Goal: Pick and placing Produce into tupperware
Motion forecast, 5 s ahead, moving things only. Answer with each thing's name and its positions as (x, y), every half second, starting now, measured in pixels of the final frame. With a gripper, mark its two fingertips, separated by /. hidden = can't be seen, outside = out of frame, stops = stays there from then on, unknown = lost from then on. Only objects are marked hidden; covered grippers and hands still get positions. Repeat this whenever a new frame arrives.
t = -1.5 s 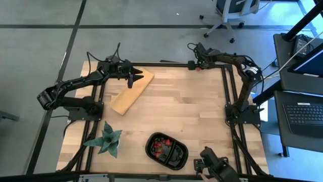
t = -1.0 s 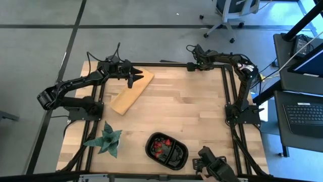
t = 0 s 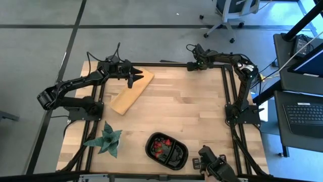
robot's left gripper: (143, 72)/(144, 76) (143, 72)/(144, 76) (143, 72)/(144, 76) (146, 78)/(147, 82) (152, 91)/(152, 96) (153, 96)/(153, 101) (153, 99)/(153, 104) (153, 99)/(153, 104) (153, 99)/(153, 104) (143, 84)/(143, 90) (131, 72)/(133, 77)
robot's right gripper: (196, 69)/(199, 69) (196, 69)/(199, 69) (186, 75)/(188, 73) (173, 113)/(174, 109) (168, 139)/(169, 135) (166, 145)/(166, 141) (166, 147)/(166, 143) (165, 148)/(166, 143) (165, 145)/(165, 139) (179, 104)/(179, 97) (191, 80)/(193, 74)

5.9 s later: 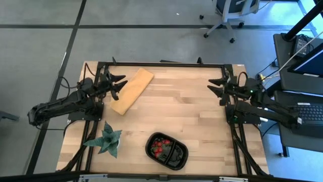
robot's right gripper: (207, 86)/(208, 80) (216, 88)/(216, 82) (215, 87)/(216, 82) (215, 87)/(216, 82) (208, 88)/(208, 83) (206, 89)/(207, 84) (203, 92)/(205, 87) (203, 92)/(205, 88) (203, 92)/(204, 88) (203, 92)/(205, 88) (203, 95)/(204, 90)

